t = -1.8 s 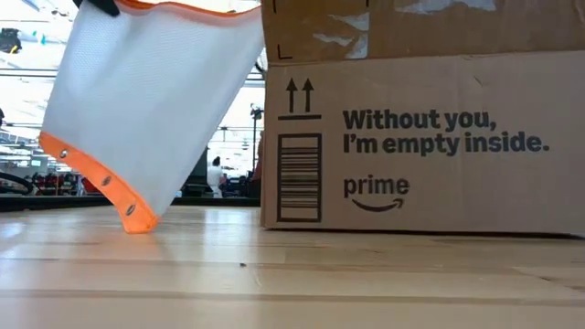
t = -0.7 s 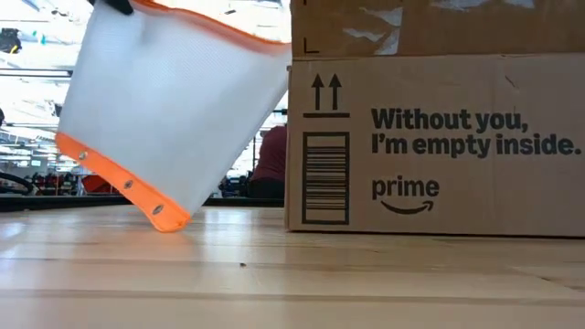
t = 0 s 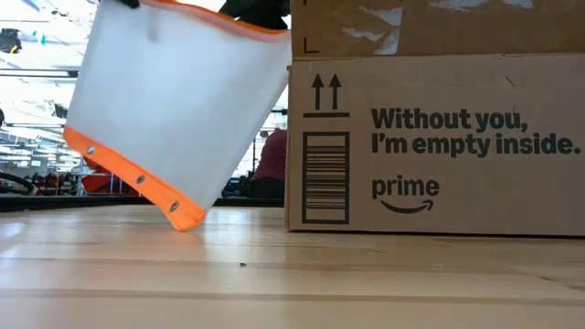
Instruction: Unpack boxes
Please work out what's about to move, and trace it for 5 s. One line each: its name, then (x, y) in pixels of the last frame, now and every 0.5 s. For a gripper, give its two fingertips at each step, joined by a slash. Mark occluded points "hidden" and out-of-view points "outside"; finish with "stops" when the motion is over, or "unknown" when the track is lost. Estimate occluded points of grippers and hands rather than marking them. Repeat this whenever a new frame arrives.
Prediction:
white mesh pouch with orange trim: (175, 102) (180, 99) (174, 110) (208, 128) (210, 130) (215, 129) (217, 128) (223, 128) (218, 120) (207, 110) (205, 107)
left gripper: (136, 7)/(141, 5) outside (142, 14)/(149, 9) (181, 10)/(185, 6) (192, 29)/(198, 27) (201, 42)/(212, 43) (201, 64)/(208, 60) (204, 63)/(213, 57) (189, 52)/(197, 46) (170, 35)/(175, 32) (178, 32)/(183, 28)
right gripper: (219, 16)/(241, 27) (233, 56)/(256, 46) (244, 68)/(255, 61) (246, 69)/(255, 64) (248, 73)/(257, 67) (247, 72)/(256, 67) (250, 73)/(258, 68) (250, 74)/(258, 69) (253, 57)/(261, 53) (263, 38)/(270, 37) (279, 41)/(286, 39)

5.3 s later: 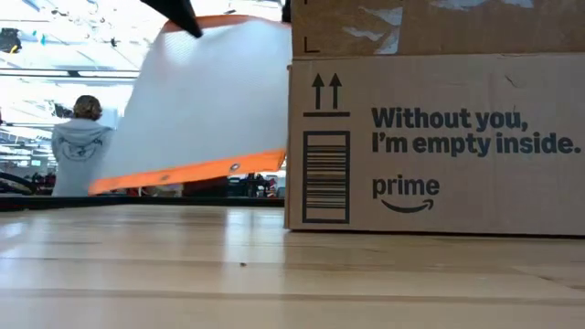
white mesh pouch with orange trim: (208, 103) (212, 103) (214, 106) (226, 112) (239, 120) (250, 125) (250, 122) (249, 118) (242, 117) (232, 111) (219, 106)
left gripper: (197, 37)/(202, 34) (206, 41)/(212, 37) (207, 41)/(212, 38) (208, 36)/(213, 32) (210, 29)/(215, 26) (211, 26)/(216, 23) (204, 36)/(214, 32) (197, 46)/(211, 42) (195, 50)/(210, 47) (193, 40)/(204, 38) (184, 35)/(193, 33)
right gripper: (289, 44)/(296, 42) (281, 40)/(288, 38) (268, 43)/(277, 41) (268, 46)/(277, 44) (271, 48)/(281, 46) (275, 48)/(284, 46) (276, 38)/(285, 37) (278, 29)/(287, 27) (279, 24)/(288, 22) (280, 22)/(289, 20) outside

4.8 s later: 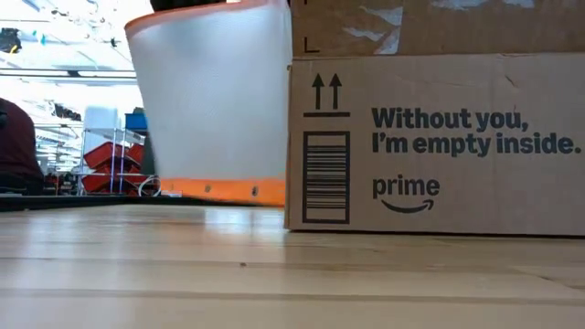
white mesh pouch with orange trim: (224, 102) (211, 110) (199, 118) (186, 126) (191, 127) (195, 128) (197, 129) (189, 131) (188, 131) (188, 129) (184, 127)
Amazon Prime cardboard box: (441, 115) (441, 114) (441, 113) (441, 111) (444, 115) (448, 118) (442, 121) (436, 121) (436, 120) (439, 118) (453, 113)
left gripper: (187, 32)/(197, 30) (179, 39)/(187, 37) (170, 46)/(177, 44) (162, 53)/(167, 50) (163, 54)/(168, 52) (164, 56)/(169, 53) (165, 57)/(170, 54) (165, 58)/(170, 55) (163, 58)/(169, 55) (161, 59)/(166, 56) (157, 61)/(162, 58)

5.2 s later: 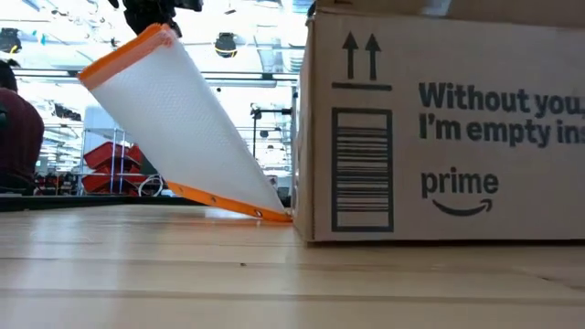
white mesh pouch with orange trim: (181, 126) (177, 129) (173, 133) (172, 134) (173, 134) (177, 135) (176, 136) (172, 136) (171, 135) (179, 134) (177, 131)
Amazon Prime cardboard box: (461, 111) (453, 111) (446, 111) (446, 113) (444, 113) (438, 114) (429, 114) (420, 112) (424, 111) (438, 114) (438, 112)
left gripper: (154, 61)/(160, 58) (148, 64)/(154, 61) (142, 67)/(147, 64) (141, 68)/(147, 65) (141, 68)/(146, 65) (139, 69)/(145, 66) (139, 70)/(145, 67) (140, 70)/(146, 68) (140, 71)/(146, 68) (138, 71)/(144, 68) (134, 69)/(140, 68)
right gripper: (388, 128)/(416, 128) (382, 128)/(410, 128) (376, 128)/(403, 128) (372, 131)/(399, 131) (362, 130)/(387, 130) (356, 131)/(372, 131) outside outside outside outside outside

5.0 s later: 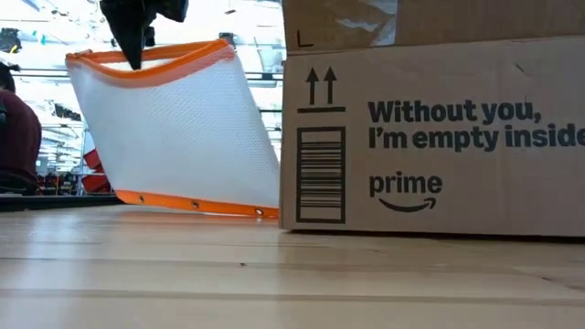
white mesh pouch with orange trim: (177, 131) (181, 127) (182, 123) (175, 124) (143, 111) (153, 114) (168, 121) (175, 126) stops
long dark plastic-wrapped packet: hidden hidden hidden (192, 75) (204, 107) (197, 158) (205, 175) (212, 179) stops
left gripper: (134, 69)/(140, 68) (144, 63)/(149, 61) (144, 58)/(150, 55) (134, 51)/(141, 48) (141, 42)/(148, 39) (146, 42)/(152, 40) (149, 52)/(155, 49) (149, 59)/(154, 56) (145, 60)/(151, 57) stops
right gripper: outside outside outside (165, 47)/(184, 61) (165, 51)/(188, 75) outside outside outside outside outside outside

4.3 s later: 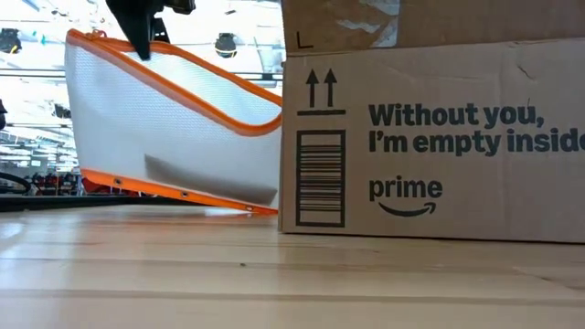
white mesh pouch with orange trim: (174, 126) (174, 125) (175, 125) (176, 125) (179, 126) (181, 126) (178, 125) (165, 113) (123, 53) (114, 35) (114, 48)
long dark plastic-wrapped packet: (210, 180) (210, 180) (210, 181) (211, 181) (213, 182) (215, 183) (213, 182) (198, 174) (146, 123) (123, 84) (128, 105)
black headset with coiled cable: hidden hidden hidden hidden hidden hidden (175, 32) (196, 56) (212, 69) (199, 68) (207, 71)
left gripper: (144, 60)/(149, 58) (144, 60)/(149, 57) (144, 60)/(149, 57) (143, 59)/(149, 57) (143, 59)/(149, 57) (143, 59)/(148, 57) (140, 54)/(145, 52) (137, 37)/(144, 34) (142, 5)/(147, 3) outside outside
right gripper: outside outside outside outside outside outside (155, 26)/(174, 32) (160, 29)/(176, 40) (170, 29)/(186, 44) (174, 26)/(190, 40) (174, 26)/(192, 44)

